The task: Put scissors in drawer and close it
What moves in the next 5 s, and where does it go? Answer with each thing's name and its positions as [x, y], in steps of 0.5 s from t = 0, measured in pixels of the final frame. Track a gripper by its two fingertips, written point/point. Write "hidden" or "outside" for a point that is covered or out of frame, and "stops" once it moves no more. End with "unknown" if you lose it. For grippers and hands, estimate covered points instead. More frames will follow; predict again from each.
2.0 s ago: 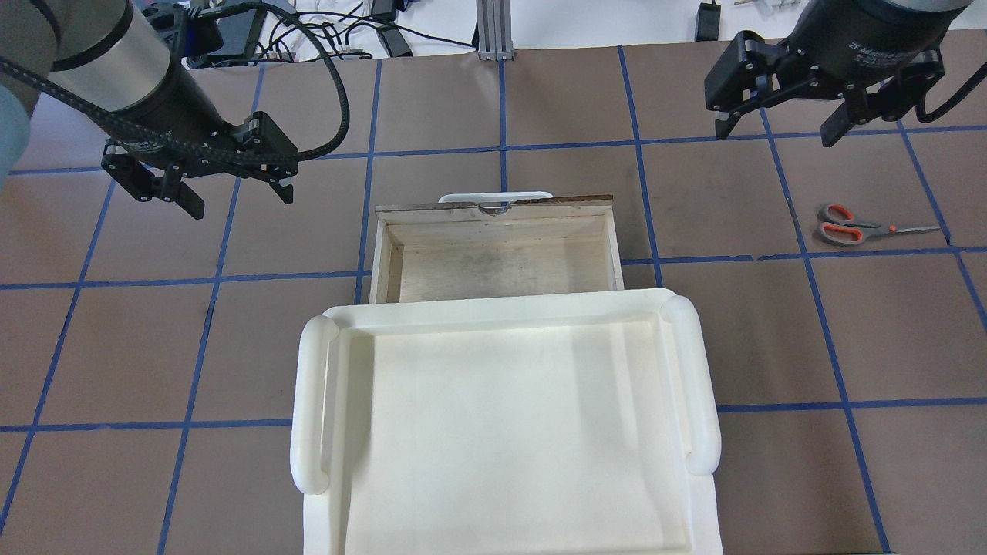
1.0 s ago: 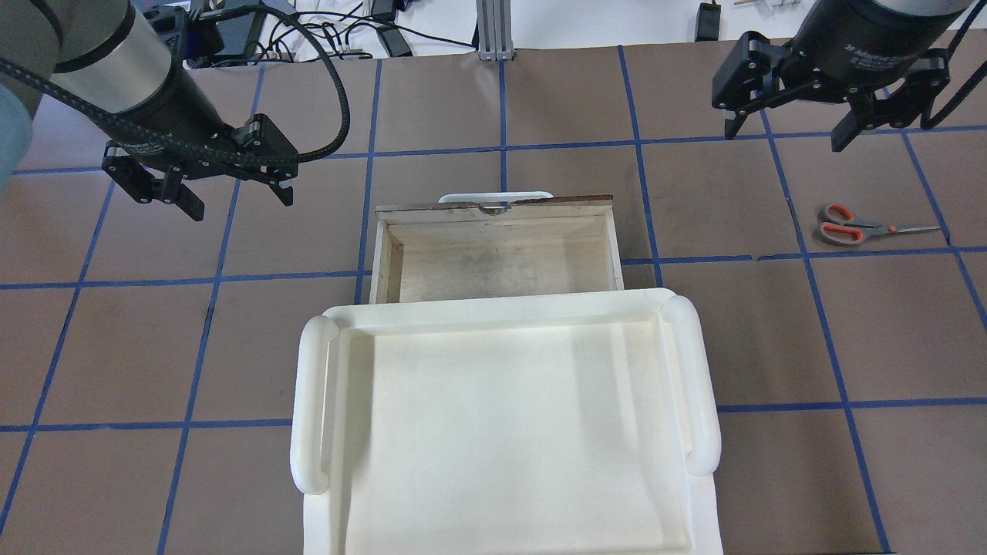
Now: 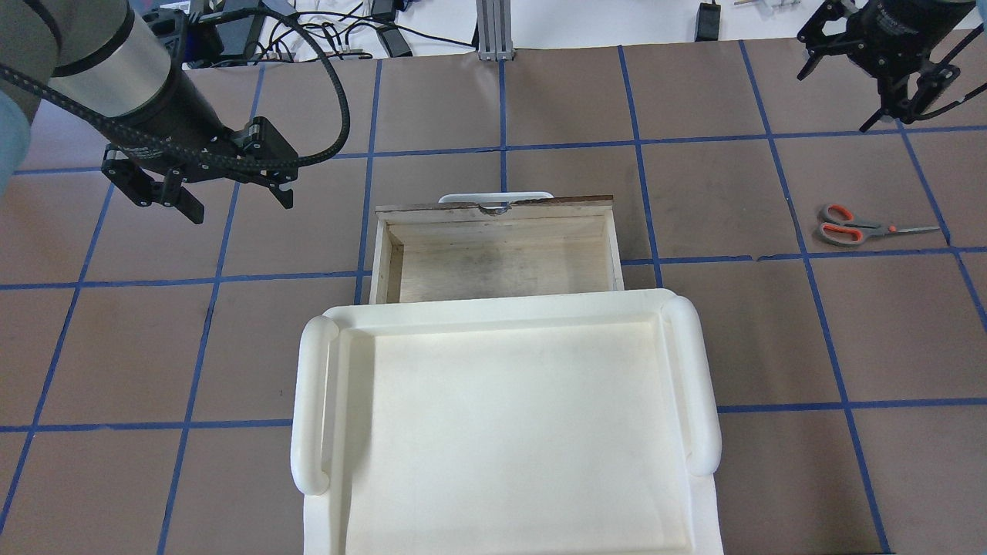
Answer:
orange and grey scissors: [867, 227] [867, 227] [867, 227] [867, 227] [867, 227] [867, 227] [867, 227] [865, 224] [859, 218] [843, 190] [816, 170]
robot's right gripper: [806, 77]/[865, 123] [851, 106]/[882, 157] [894, 152]/[915, 194] [894, 192]/[913, 230] [882, 204]/[896, 238] [874, 214]/[887, 249] [873, 212]/[885, 245] [869, 217]/[875, 234] [863, 212]/[869, 227] [856, 182]/[863, 198] [813, 158]/[819, 175]

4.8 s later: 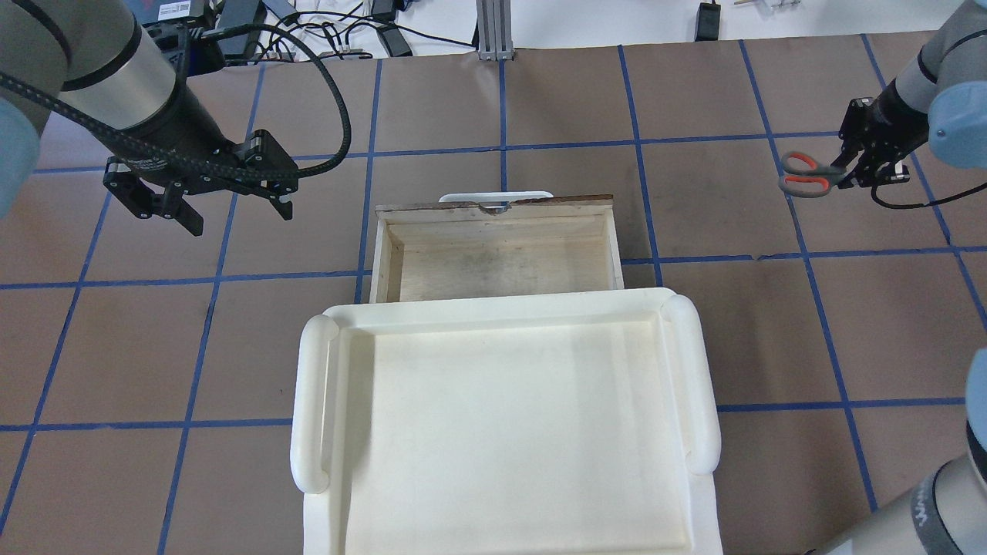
orange and grey scissors: [834, 174] [795, 164] [705, 160] [582, 181] [486, 226] [480, 244] [477, 260] [475, 269] [472, 275] [472, 280] [475, 284]
robot's right gripper: [838, 168]/[845, 185] [774, 152]/[780, 170] [656, 163]/[659, 183] [544, 192]/[544, 213] [496, 223]/[496, 243] [495, 241]/[494, 261] [495, 256]/[494, 276] [491, 269]/[490, 288] [487, 278]/[486, 297] [487, 281]/[486, 301] [484, 272]/[482, 301]

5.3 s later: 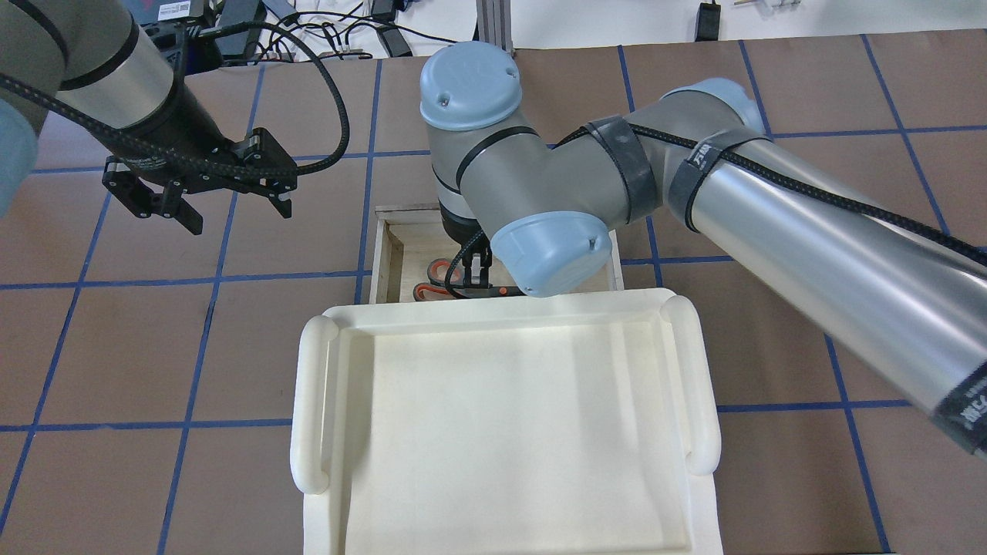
robot's left gripper: [205, 228]/[287, 213] [208, 228]/[289, 213] [212, 231]/[293, 217] [212, 225]/[291, 211] [214, 220]/[293, 206] [238, 192]/[311, 177] [271, 153]/[339, 141] [323, 124]/[388, 122] [375, 133]/[436, 129] [413, 155]/[470, 144] [430, 176]/[485, 162]
robot's right gripper: [480, 254]/[479, 287] [490, 197]/[492, 233] [582, 141]/[592, 179] [648, 120]/[670, 162] [677, 107]/[710, 151] [721, 92]/[775, 135] [717, 106]/[794, 145] [695, 115]/[780, 132] [686, 117]/[771, 123] [687, 127]/[770, 124] [686, 128]/[769, 121]

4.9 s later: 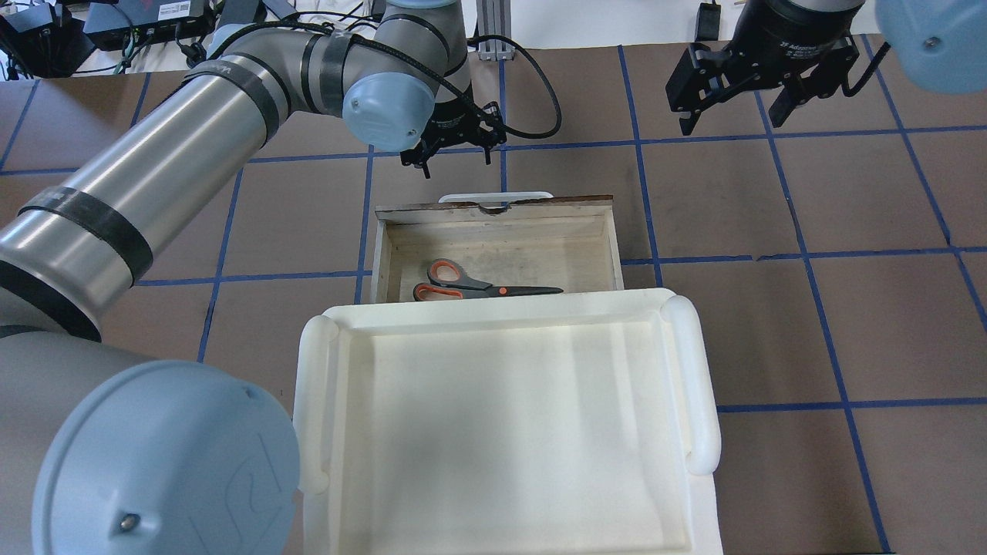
wooden drawer with white handle: [497, 257] [497, 257] [497, 257] [496, 260] [495, 268] [494, 281] [494, 294] [495, 308] [495, 321] [497, 330] [497, 337]
robot's left gripper: [428, 172]/[483, 159] [430, 191]/[485, 178] [429, 205]/[484, 192] [429, 216]/[485, 203] [428, 221]/[485, 208] [425, 234]/[483, 221] [421, 253]/[481, 241] [419, 265]/[478, 253] [419, 280]/[479, 268] [426, 291]/[486, 279] [425, 298]/[485, 287]

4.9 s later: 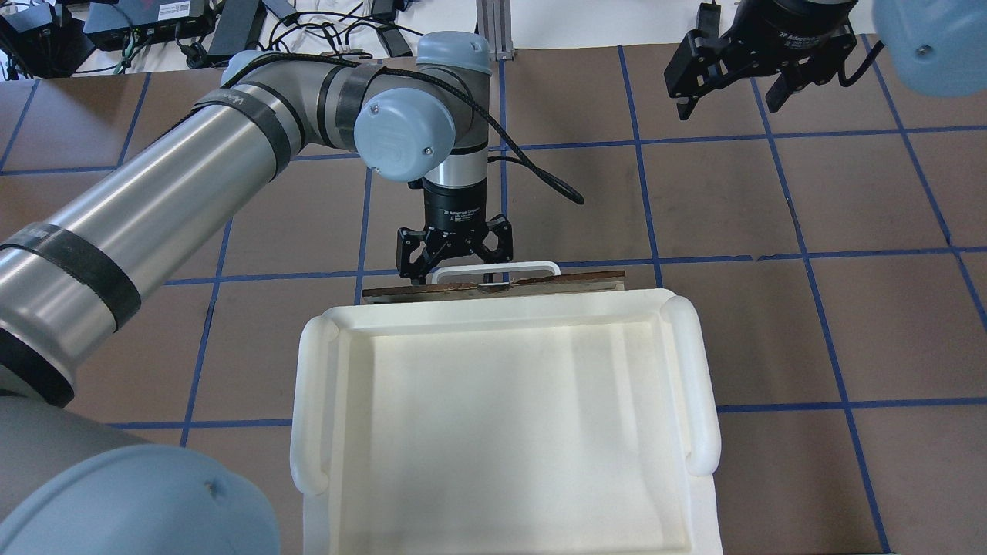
wooden drawer with white handle: [497, 336] [497, 338] [497, 338] [497, 342] [497, 354] [497, 366] [497, 368] [497, 369] [497, 371] hidden hidden
robot's left gripper: [425, 297]/[485, 286] [421, 288]/[481, 276] [423, 277]/[483, 264] [432, 292]/[493, 281] [427, 305]/[489, 295] [426, 316]/[488, 306] [424, 319]/[487, 309] [423, 318]/[485, 307] [423, 321]/[486, 311] [424, 326]/[486, 315] [417, 308]/[478, 295]

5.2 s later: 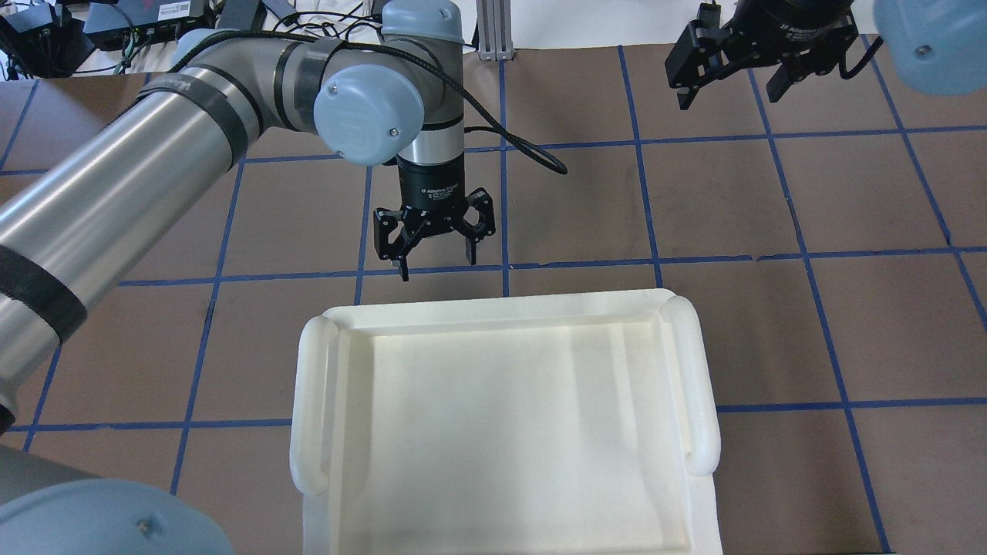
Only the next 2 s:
robot's left gripper: [408, 280]/[468, 264] [362, 200]/[427, 188] [256, 136]/[328, 128] [165, 132]/[248, 126] [152, 151]/[235, 146]

